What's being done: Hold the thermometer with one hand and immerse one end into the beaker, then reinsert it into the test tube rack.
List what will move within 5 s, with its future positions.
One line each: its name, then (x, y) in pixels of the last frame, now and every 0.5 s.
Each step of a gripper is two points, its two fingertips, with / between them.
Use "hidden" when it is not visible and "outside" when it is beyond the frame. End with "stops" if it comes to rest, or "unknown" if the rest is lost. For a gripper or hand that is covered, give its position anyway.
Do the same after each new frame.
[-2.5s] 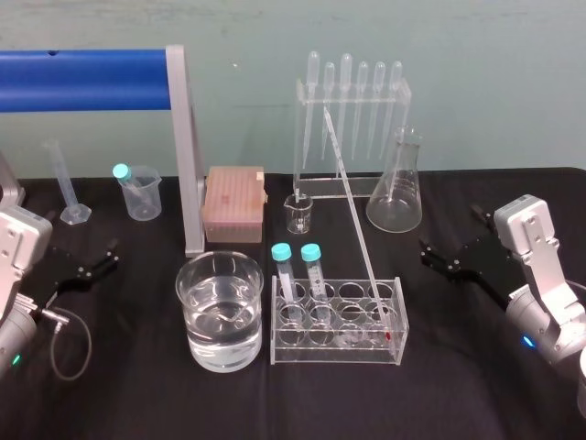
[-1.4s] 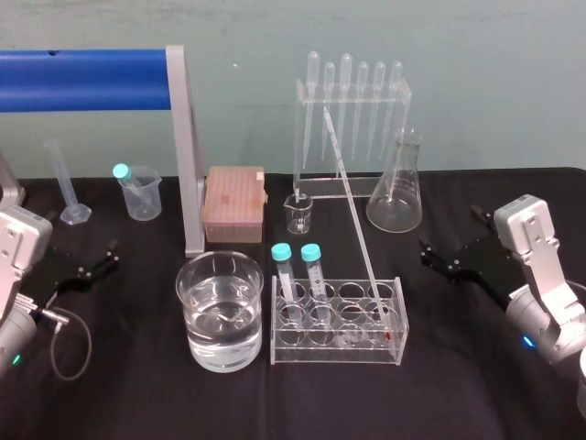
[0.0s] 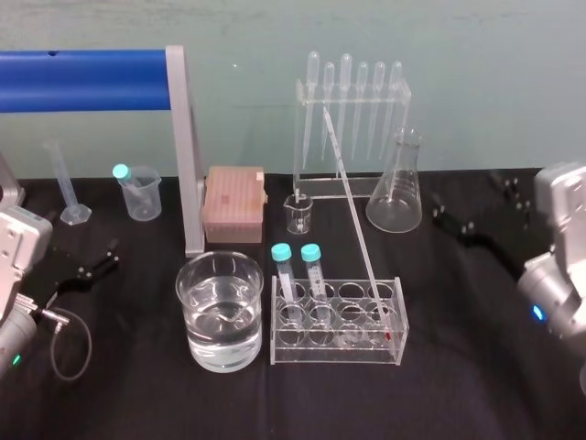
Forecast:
glass thermometer with red tip: (357, 224) (357, 224) (357, 224) (357, 224) (357, 224) (357, 224) (357, 224) (357, 224) (357, 224) (357, 222) (358, 205)
robot's right gripper: (434, 196)/(487, 175) (403, 95)/(459, 81) (325, 117)/(376, 104) (310, 154)/(358, 143) (307, 163)/(354, 151) (304, 171)/(350, 158) (304, 171)/(350, 158) (310, 168)/(344, 159) (324, 166)/(335, 163) (329, 166)/(333, 165) (332, 153)/(336, 152)

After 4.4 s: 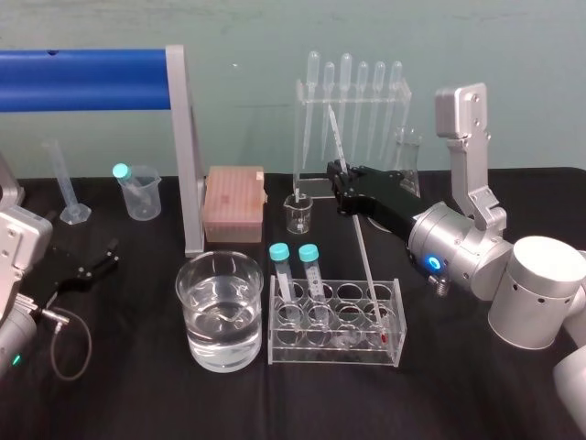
glass thermometer with red tip: (357, 223) (357, 217) (362, 156) (340, 102) (292, 90) (254, 122) (219, 161) (217, 176) (215, 191) (213, 203) (213, 203)
robot's right gripper: (329, 166)/(333, 165) (331, 160)/(334, 159) (342, 101)/(346, 100) (333, 26)/(337, 24) (280, 3)/(284, 1) (234, 46)/(236, 44) (193, 107)/(196, 104) (182, 144)/(184, 141) (182, 155)/(185, 152) stops

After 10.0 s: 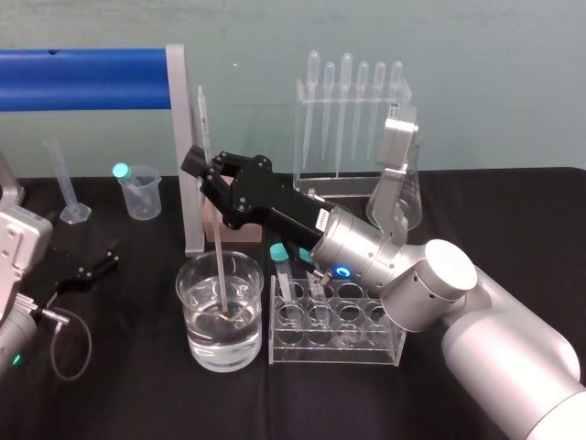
glass thermometer with red tip: (213, 203) (213, 203) (215, 190) (244, 159) (352, 128) (422, 127) (417, 166) (396, 190) (391, 205) (387, 216) (386, 217)
robot's right gripper: (185, 155)/(187, 152) (185, 155)/(187, 152) (186, 152)/(188, 149) (204, 103)/(206, 100) (337, 4)/(340, 1) (421, 64)/(424, 61) (407, 111)/(409, 109) (386, 135)/(389, 133) (377, 152)/(379, 150) (373, 163)/(375, 161) (372, 165)/(374, 163)

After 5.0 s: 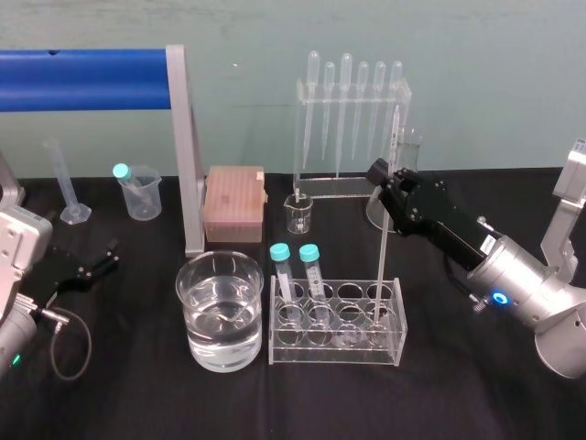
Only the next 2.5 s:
glass thermometer with red tip: (386, 217) (386, 217) (366, 225) (360, 224) stops
robot's right gripper: (372, 165)/(374, 163) (372, 164)/(375, 162) (362, 167)/(377, 154) (356, 173)/(384, 149) (363, 167)/(396, 144) (424, 170)/(471, 159)

